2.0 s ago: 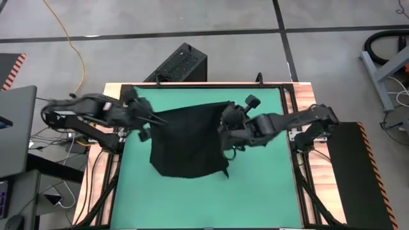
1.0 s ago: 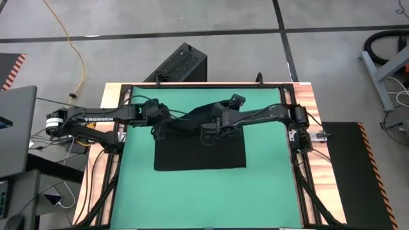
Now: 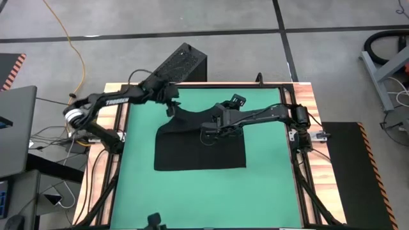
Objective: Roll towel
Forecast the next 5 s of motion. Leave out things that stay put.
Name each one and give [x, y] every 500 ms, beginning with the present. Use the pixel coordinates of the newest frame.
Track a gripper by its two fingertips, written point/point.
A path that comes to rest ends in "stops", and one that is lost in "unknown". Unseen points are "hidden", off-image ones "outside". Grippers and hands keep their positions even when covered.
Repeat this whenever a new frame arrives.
black towel: [199, 139] [199, 139] [199, 138] [199, 137] [199, 136] [199, 136] [199, 139] [199, 141] [199, 147] stops
robot's left gripper: [180, 97]/[182, 102] [181, 100]/[182, 105] [178, 105]/[178, 109] [176, 103]/[176, 103] [173, 100]/[173, 100] [167, 100]/[167, 100] [161, 102]/[161, 102] [158, 116]/[158, 116] [159, 130]/[159, 130] [158, 137]/[158, 137] [159, 142]/[159, 142]
robot's right gripper: [230, 102]/[230, 102] [230, 102]/[230, 102] [230, 102]/[230, 102] [230, 102]/[230, 102] [229, 102]/[229, 102] [229, 103]/[229, 103] [228, 104]/[228, 104] [227, 115]/[227, 115] [228, 125]/[228, 125] [227, 137]/[227, 137] [227, 144]/[228, 143]

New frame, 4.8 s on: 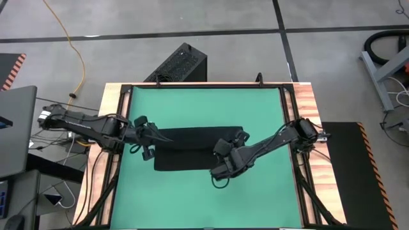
robot's left gripper: [159, 139]/[159, 139] [160, 147]/[160, 147] [160, 156]/[160, 156] [162, 164]/[162, 168] [173, 156]/[172, 162] [175, 156]/[174, 161] [173, 156]/[172, 161] stops
robot's right gripper: [227, 142]/[228, 141] [228, 149]/[229, 147] [229, 157]/[231, 154] [228, 159]/[231, 153] [240, 147]/[245, 143] [237, 149]/[241, 143] [234, 162]/[235, 156] [233, 164]/[234, 158] [236, 159]/[237, 158] [240, 164]/[241, 161] [249, 160]/[251, 154]

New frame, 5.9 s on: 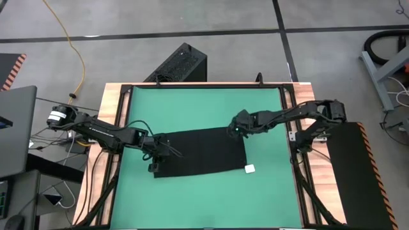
robot's right gripper: [239, 129]/[244, 125] [236, 130]/[241, 127] [235, 129]/[240, 126] [234, 132]/[239, 129] [239, 131]/[239, 130] [240, 129]/[241, 129] [241, 129]/[242, 129] [244, 129]/[245, 128] [246, 124]/[248, 123] [245, 125]/[250, 120] [244, 140]/[249, 136]

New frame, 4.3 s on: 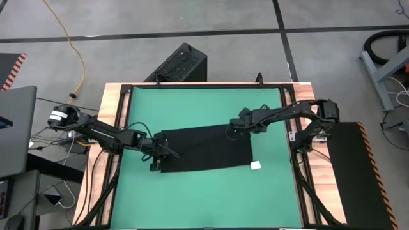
robot's left gripper: [167, 156]/[167, 156] [167, 156]/[167, 156] [167, 156]/[167, 156] [167, 156]/[167, 156] [166, 156]/[166, 156] [169, 155]/[169, 155] [185, 144]/[184, 146] [184, 133]/[184, 135] [182, 148]/[182, 149] [193, 165]/[193, 166] [198, 138]/[198, 140]
robot's right gripper: [252, 120]/[256, 116] [240, 137]/[245, 132] [251, 139]/[255, 135] [245, 143]/[249, 139] [243, 138]/[248, 134] [244, 142]/[248, 138] [239, 140]/[244, 137] [224, 155]/[227, 151] [231, 144]/[234, 141] [229, 125]/[232, 122] [223, 150]/[226, 146]

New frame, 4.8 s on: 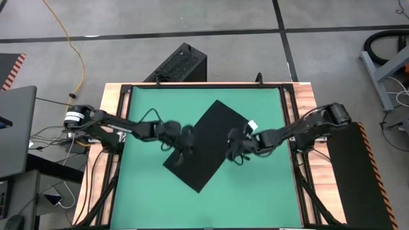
black towel: [206, 146] [206, 146] [209, 148] [211, 155] [212, 162] stops
robot's left gripper: [199, 151]/[199, 151] [195, 136]/[194, 138] [193, 141]/[193, 141] [197, 155]/[197, 156] [197, 152]/[197, 153] [196, 151]/[194, 156] [197, 154]/[194, 160] [198, 151]/[196, 157] stops
robot's right gripper: [224, 141]/[227, 137] [224, 150]/[227, 145] [229, 146]/[232, 142] [228, 134]/[231, 130] [224, 142]/[227, 138] [227, 160]/[232, 151] [231, 164]/[235, 156] [231, 166]/[235, 158] [231, 164]/[235, 156] [228, 167]/[232, 159] [230, 166]/[232, 162]

